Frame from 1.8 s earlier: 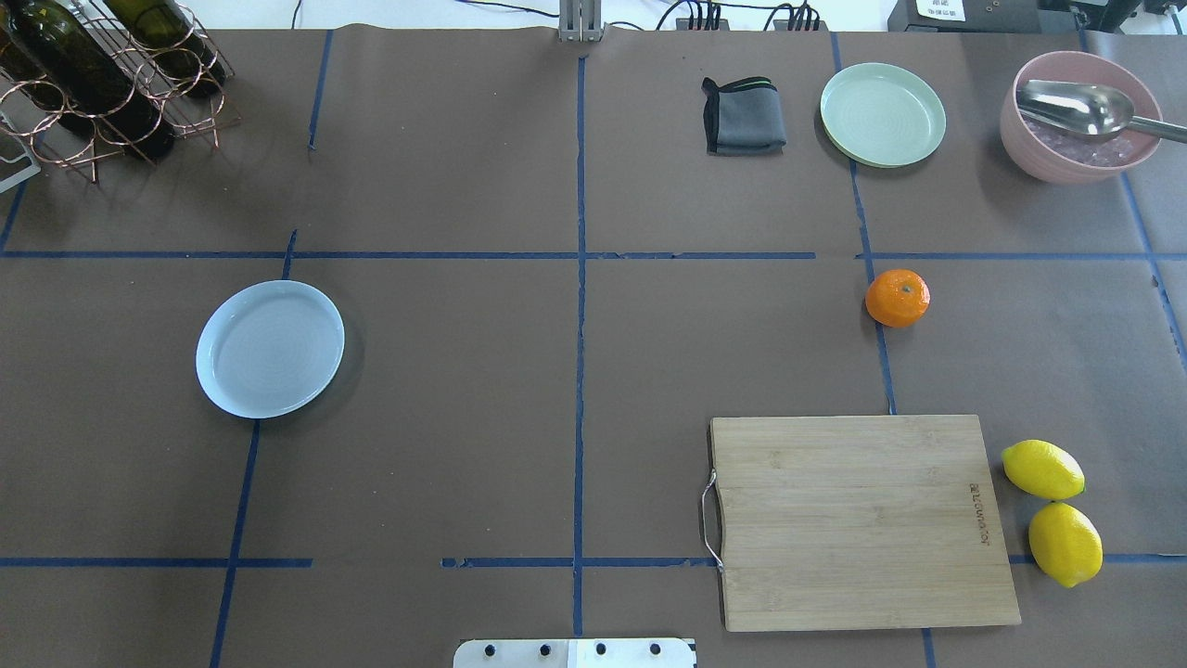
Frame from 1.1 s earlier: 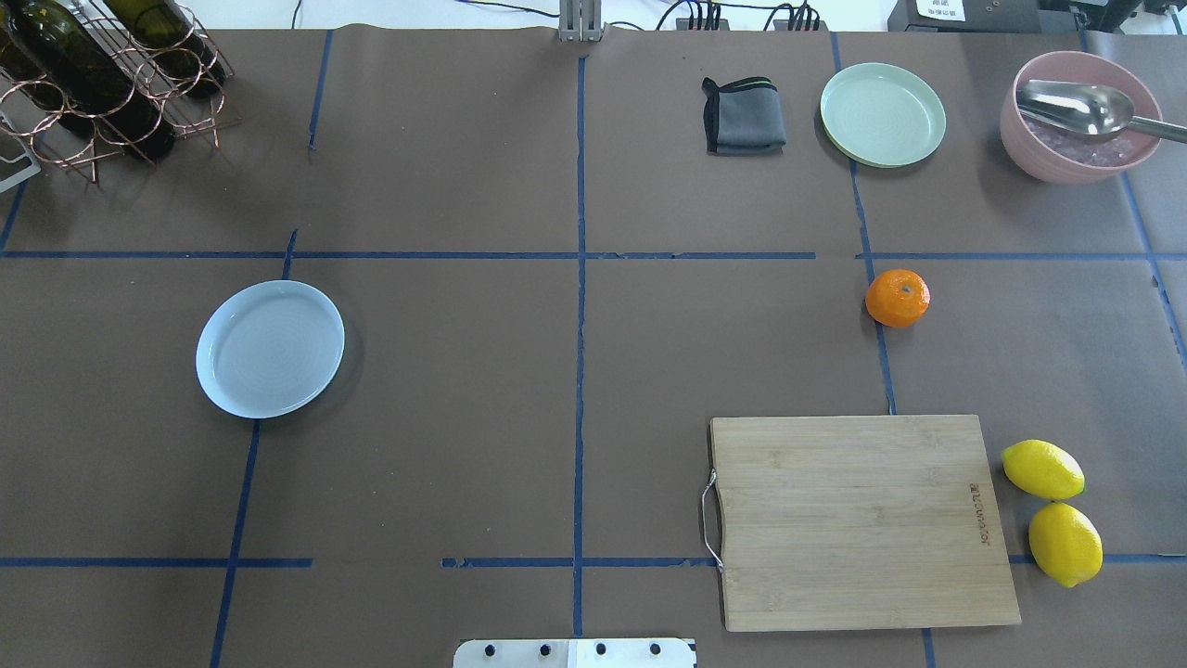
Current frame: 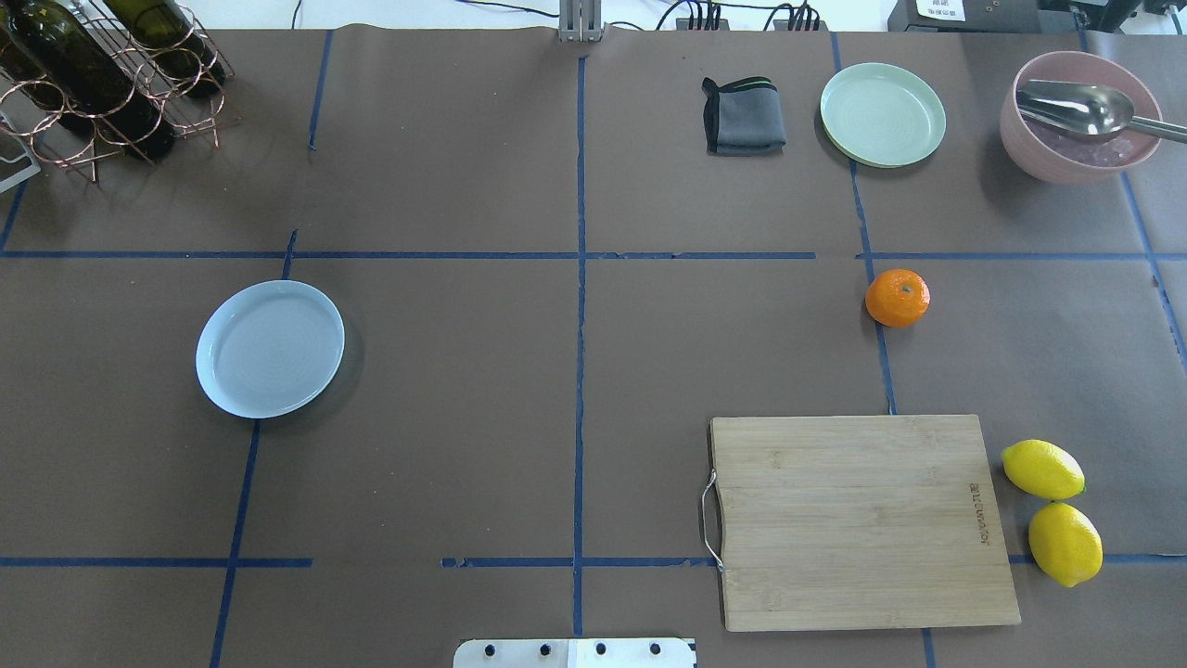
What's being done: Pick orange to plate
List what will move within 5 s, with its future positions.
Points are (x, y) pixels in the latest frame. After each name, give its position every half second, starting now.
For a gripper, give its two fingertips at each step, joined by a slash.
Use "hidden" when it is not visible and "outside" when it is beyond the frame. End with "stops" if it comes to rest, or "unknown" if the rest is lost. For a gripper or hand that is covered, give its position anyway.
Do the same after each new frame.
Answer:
light blue plate: (271, 349) (271, 349) (271, 349) (271, 349) (271, 349) (272, 348) (292, 335) (419, 296) (533, 281) (578, 310) (585, 323)
robot's left gripper: outside outside/(18, 234) (100, 296)/(157, 292) (158, 326)/(207, 320) (185, 336)/(231, 332) (207, 339)/(223, 338) (230, 330)/(233, 329) (334, 279)/(336, 279) (475, 291)/(477, 291) (513, 319)/(515, 319) (502, 330)/(532, 322)

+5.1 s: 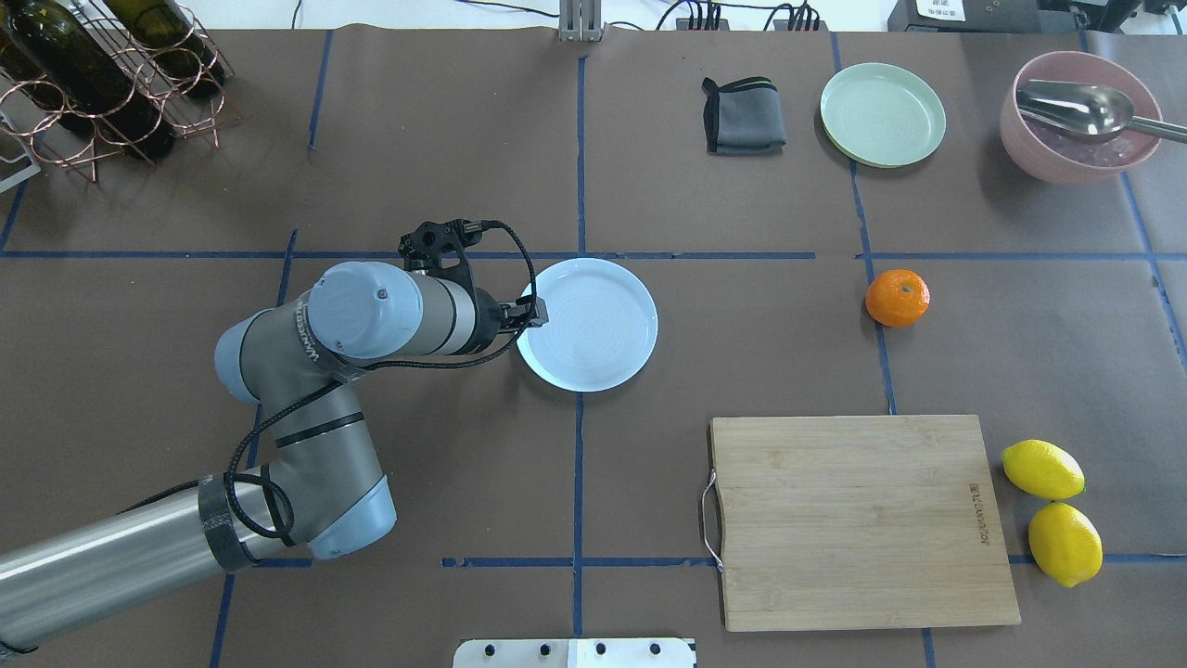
orange: (898, 297) (898, 297) (898, 297) (898, 297) (898, 297) (898, 297) (898, 297) (898, 297) (895, 296) (807, 280) (720, 264)
robot's left gripper: (494, 329)/(533, 319) (364, 263)/(434, 269) (53, 158)/(128, 183) outside outside stops
robot's right gripper: outside outside (1149, 208)/outside (1095, 219)/(1156, 197) (997, 262)/(1059, 239) (902, 296)/(965, 275) (880, 307)/(941, 285) (877, 316)/(938, 293) (868, 315)/(924, 293) (832, 293)/(881, 275) (700, 269)/(754, 258)

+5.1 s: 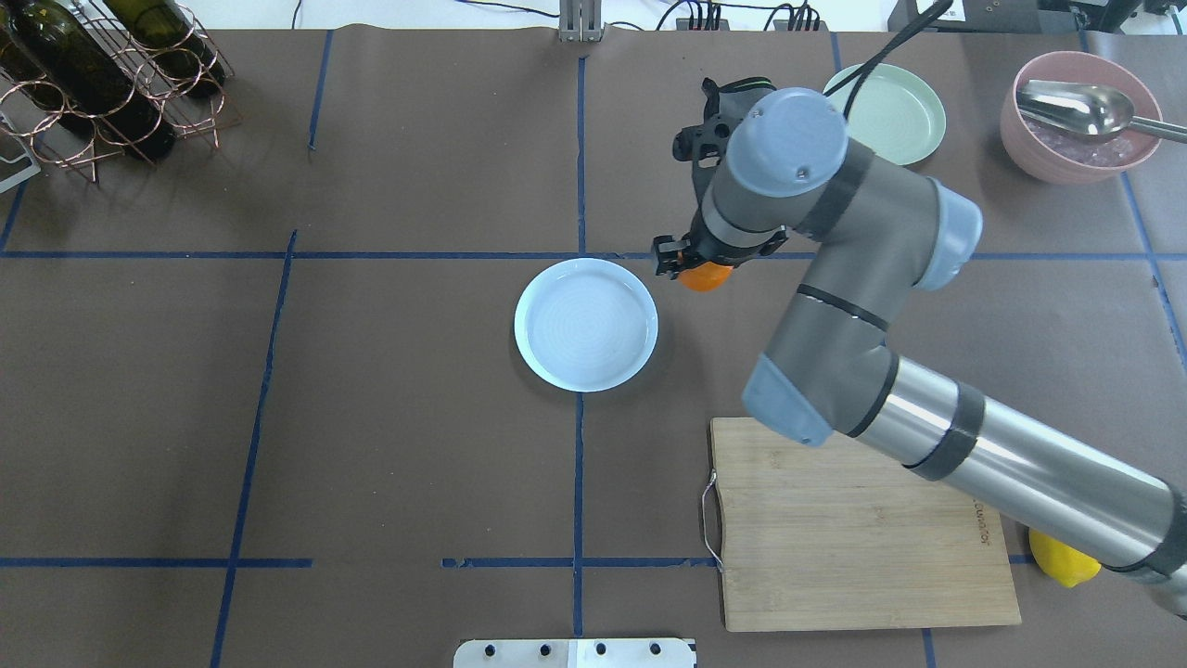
orange: (705, 262) (621, 289) (586, 304) stops
robot's right gripper: (677, 271)/(731, 261) (574, 293)/(627, 287) (564, 317)/(616, 310) (556, 307)/(622, 298) (645, 218)/(717, 204) (946, 146)/(1014, 111) outside outside outside stops

